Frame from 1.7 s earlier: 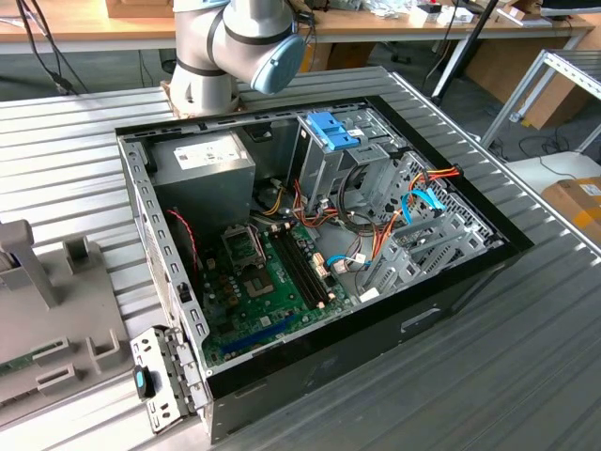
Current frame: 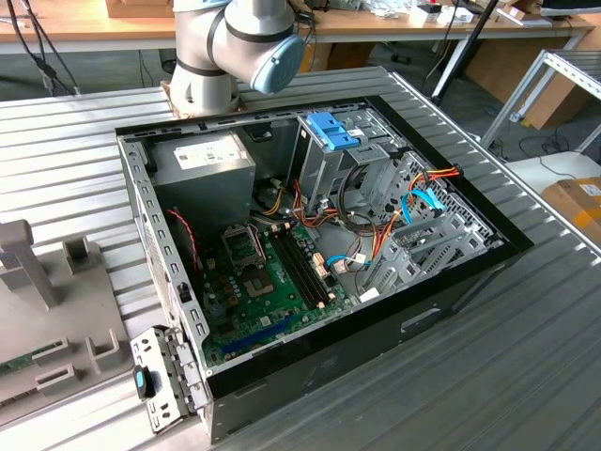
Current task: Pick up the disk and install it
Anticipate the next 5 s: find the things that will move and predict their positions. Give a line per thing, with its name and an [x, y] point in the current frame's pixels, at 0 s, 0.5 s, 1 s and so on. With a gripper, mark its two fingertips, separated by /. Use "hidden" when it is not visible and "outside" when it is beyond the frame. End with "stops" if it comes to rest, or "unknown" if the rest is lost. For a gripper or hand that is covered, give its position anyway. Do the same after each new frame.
hard disk in blue caddy: hidden hidden hidden hidden hidden hidden hidden [49, 79] [90, 76] [123, 74] [154, 71]
gripper: outside outside outside outside outside outside outside outside [52, 21]/[57, 37] [87, 20]/[94, 36] [128, 19]/[136, 34]

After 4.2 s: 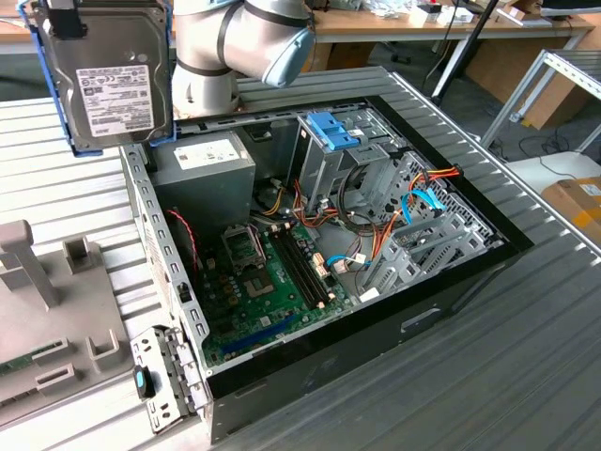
hard disk in blue caddy: [106, 75] [135, 72] [170, 70] [208, 69] [221, 74] [234, 80] [247, 86] [255, 94] [261, 101] [263, 103] [266, 107]
gripper: [66, 21]/[72, 37] [106, 20]/[114, 35] [150, 19]/[158, 33] [186, 18]/[196, 31] [206, 17]/[216, 30] [211, 23]/[221, 36] [221, 36]/[233, 51] [228, 44]/[240, 60] [233, 50]/[245, 66] [234, 52]/[247, 68] [238, 57]/[251, 74]

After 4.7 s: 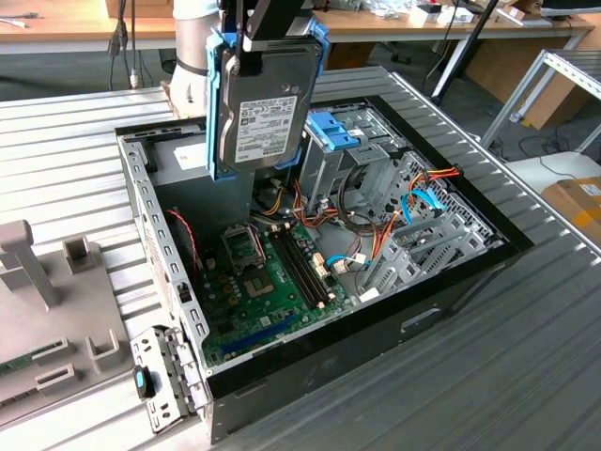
hard disk in blue caddy: [265, 105] [267, 109] [268, 111] [269, 113] [270, 114] [272, 116] [273, 118] [275, 120] [277, 124] [279, 127] [280, 129]
gripper: [236, 55]/[249, 71] [239, 59]/[252, 75] [241, 61]/[254, 78] [243, 63]/[256, 80] [244, 64]/[257, 81] [246, 67]/[259, 84] [247, 68]/[260, 85] [250, 72]/[264, 90] [251, 73]/[265, 91] [254, 76]/[268, 95] [254, 77]/[268, 95]

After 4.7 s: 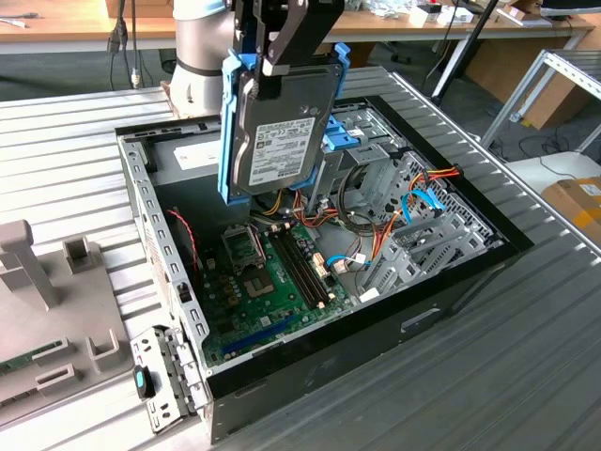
hard disk in blue caddy: [280, 128] [281, 129] [282, 131] [286, 137] [295, 149] [300, 156] [310, 160] [328, 160] [345, 160] [362, 160] [382, 164]
gripper: [254, 77]/[268, 95] [254, 77]/[268, 95] [254, 77]/[268, 95] [260, 84]/[274, 103] [270, 98]/[286, 118] [274, 103]/[290, 123] [278, 107]/[294, 128] [286, 107]/[303, 128] [304, 117]/[321, 138] [338, 112]/[356, 132] [371, 115]/[390, 134]

